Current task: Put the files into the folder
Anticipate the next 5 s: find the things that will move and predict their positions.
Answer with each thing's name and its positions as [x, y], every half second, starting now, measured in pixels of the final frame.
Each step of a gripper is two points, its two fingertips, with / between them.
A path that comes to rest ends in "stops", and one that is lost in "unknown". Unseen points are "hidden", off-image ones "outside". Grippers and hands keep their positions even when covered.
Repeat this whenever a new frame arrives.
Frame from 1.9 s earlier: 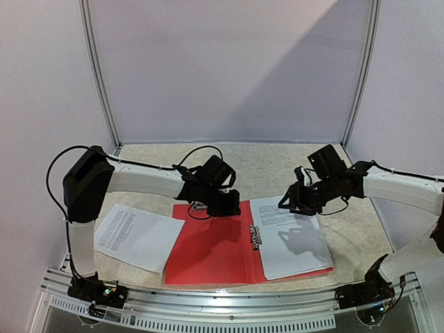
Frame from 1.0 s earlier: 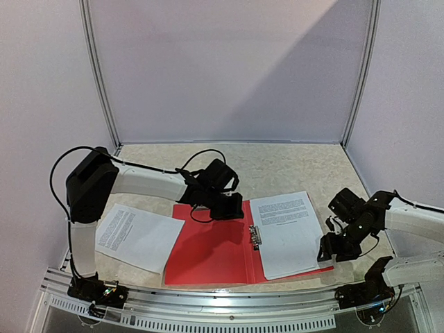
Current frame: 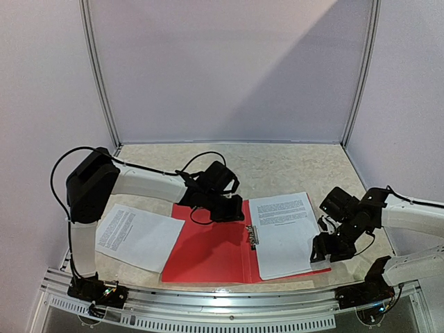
robot's right gripper: [311, 260]/[330, 260] [298, 236]/[317, 238] [252, 226]/[267, 229] [243, 224]/[253, 227] [246, 228]/[253, 230] [245, 227]/[253, 230] [248, 226]/[254, 229] [248, 227]/[252, 229] [247, 224]/[253, 228] [248, 227]/[251, 229] [251, 232]/[253, 233]

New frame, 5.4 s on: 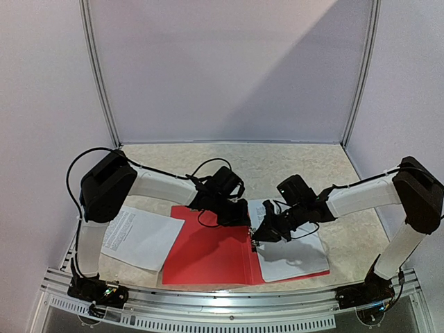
robot's left gripper: [249, 223]/[250, 223] [250, 225]/[251, 225] [248, 227]/[249, 227] [246, 227]/[248, 227] [240, 228]/[244, 228] [243, 231]/[246, 231] [246, 232]/[248, 231] stops
robot's right gripper: [253, 238]/[253, 239] [253, 242]/[253, 242] [252, 244]/[252, 244] [251, 244]/[251, 244] [251, 244]/[251, 244] [251, 244]/[251, 244] [251, 245]/[251, 245] [250, 246]/[251, 246] [250, 246]/[250, 247] [254, 247]/[254, 247] [254, 249]/[254, 249]

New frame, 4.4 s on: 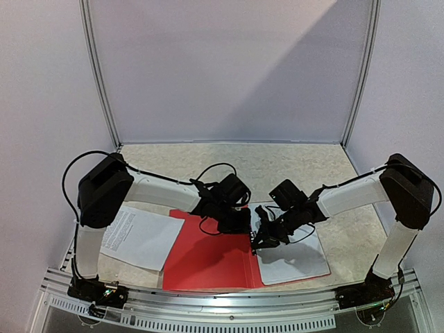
red folder: [244, 247] [245, 247] [246, 246] [248, 246] [251, 246] stops
stack of white printed papers: [288, 241] [288, 241] [289, 241] [292, 241] [295, 242] [295, 243] [295, 243] [296, 245] stops
robot's left gripper: [248, 231]/[249, 231] [249, 232]/[250, 231] [250, 231]/[251, 231] [253, 231]/[254, 231] [255, 231]/[256, 231] [255, 231]/[256, 231] stops
robot's right gripper: [253, 247]/[254, 247] [254, 249]/[254, 249] [256, 247]/[256, 247] [258, 246]/[258, 246] [261, 245]/[261, 245] [260, 248]/[260, 248] [260, 249]/[260, 249] [262, 247]/[262, 247] [261, 247]/[262, 248] [263, 248]/[264, 249] [264, 250]/[265, 251]

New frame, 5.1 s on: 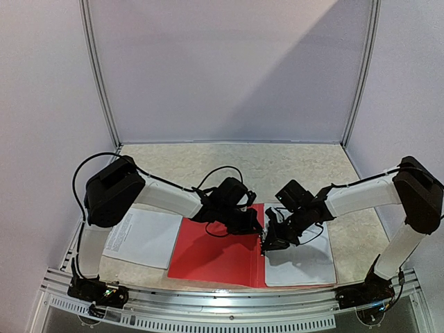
red folder: [253, 245] [252, 247] [251, 250] [251, 254] [250, 254] [248, 255] [244, 254] stops
stack of white printed papers: [298, 246] [294, 252] [292, 254] [295, 249] [295, 250] [294, 250] [289, 251] stops
robot's left gripper: [259, 231]/[259, 231] [258, 233]/[259, 232] [257, 234]/[257, 234] [253, 238]/[253, 238] [253, 238]/[253, 238] [251, 238]/[251, 238] [242, 227]/[247, 226] [213, 204]/[237, 224] [276, 270]/[283, 305] [276, 260]/[281, 290] [279, 267]/[282, 296]
robot's right gripper: [264, 251]/[265, 251] [259, 255]/[260, 256] [256, 255]/[256, 255] [264, 257]/[264, 257] [266, 266]/[269, 267] [257, 246]/[266, 248] [309, 236]/[328, 239] [320, 267]/[342, 269] [305, 261]/[326, 266] [301, 259]/[320, 266] [299, 258]/[318, 265]

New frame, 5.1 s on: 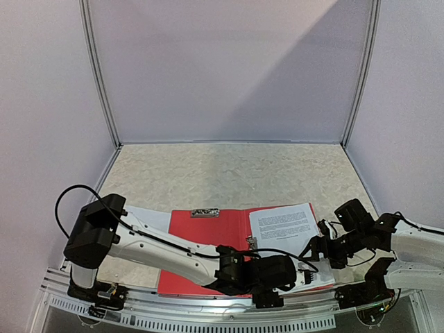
red folder: [245, 252] [244, 250] [242, 248] [242, 237] stops
stack of white printed papers: [290, 248] [289, 246] [287, 243] [283, 226] [284, 223] [283, 225] stops
robot's left gripper: [278, 267]/[280, 296] [271, 266]/[274, 292] [267, 263]/[270, 289] [273, 247]/[278, 270] [274, 238]/[283, 268] [233, 209]/[255, 230] [202, 214]/[228, 220] [202, 212]/[226, 214] [206, 215]/[229, 217] [207, 219]/[230, 221] [208, 219]/[231, 222]
robot's right gripper: [299, 258]/[318, 265] [299, 259]/[318, 265] [301, 260]/[318, 264] [300, 250]/[322, 253] [303, 227]/[329, 224] [304, 247]/[329, 244] [312, 227]/[337, 224] [304, 231]/[328, 226] [305, 237]/[329, 230] [299, 243]/[323, 236] [296, 247]/[320, 240]

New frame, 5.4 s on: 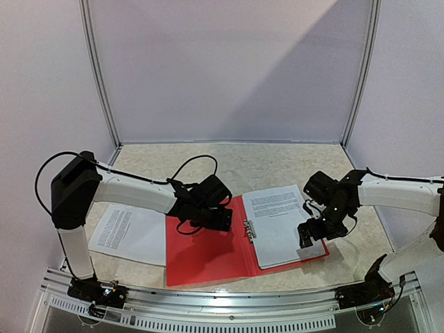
robot's left gripper: [208, 221]/[231, 223] [234, 213]/[247, 213] [229, 215]/[239, 214] [224, 211]/[235, 209] [225, 212]/[235, 210] [226, 211]/[237, 209] [227, 212]/[238, 210] [235, 221]/[245, 219] [237, 222]/[247, 220] [236, 199]/[250, 195] [245, 208]/[256, 204]
robot's right gripper: [301, 246]/[327, 238] [283, 212]/[303, 212] [252, 220]/[263, 223] [243, 221]/[248, 224] [244, 223]/[245, 224] [244, 225]/[246, 227] [245, 227]/[246, 228] [255, 241]/[255, 241] [253, 237]/[253, 237] [245, 221]/[249, 224] [253, 212]/[258, 216]

